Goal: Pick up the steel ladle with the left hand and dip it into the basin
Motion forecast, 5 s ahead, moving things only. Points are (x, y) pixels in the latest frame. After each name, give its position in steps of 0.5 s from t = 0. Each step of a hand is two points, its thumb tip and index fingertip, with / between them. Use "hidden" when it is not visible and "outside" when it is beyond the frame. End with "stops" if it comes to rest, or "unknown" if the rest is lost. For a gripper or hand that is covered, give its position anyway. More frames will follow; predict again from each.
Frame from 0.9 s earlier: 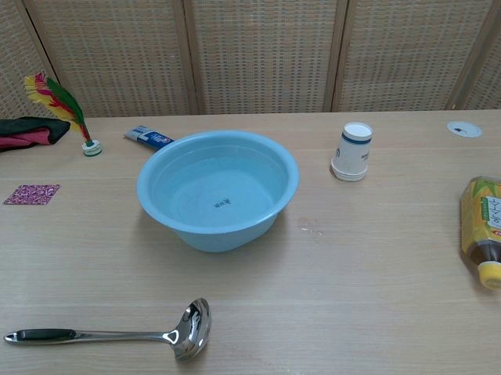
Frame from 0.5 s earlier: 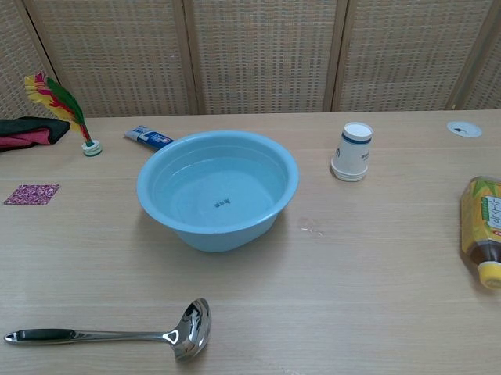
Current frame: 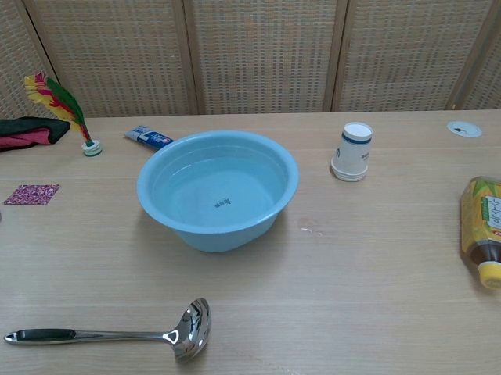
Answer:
steel ladle with black grip: (117, 334) (117, 334) (117, 334) (117, 334) (117, 338) (115, 338) (109, 313) (122, 243) (148, 153) (175, 152) (186, 161)
five-fingered robot hand: outside outside (71, 339)/(84, 320) (76, 344)/(87, 326) (77, 341)/(85, 328) (74, 325)/(82, 317) (63, 294)/(71, 285) (74, 217)/(83, 211) (98, 131)/(106, 126) (131, 135)/(136, 129) (148, 140)/(153, 135)

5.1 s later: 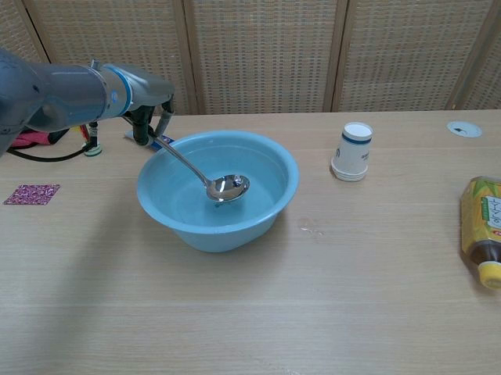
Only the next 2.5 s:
steel ladle with black grip: (187, 163) (197, 168) (202, 170) (205, 172) (213, 163) (207, 138)
five-fingered robot hand: (151, 141)/(156, 136) (164, 141)/(169, 136) (170, 144)/(174, 139) (174, 144)/(178, 140) (180, 134)/(186, 130) (171, 106)/(177, 103)

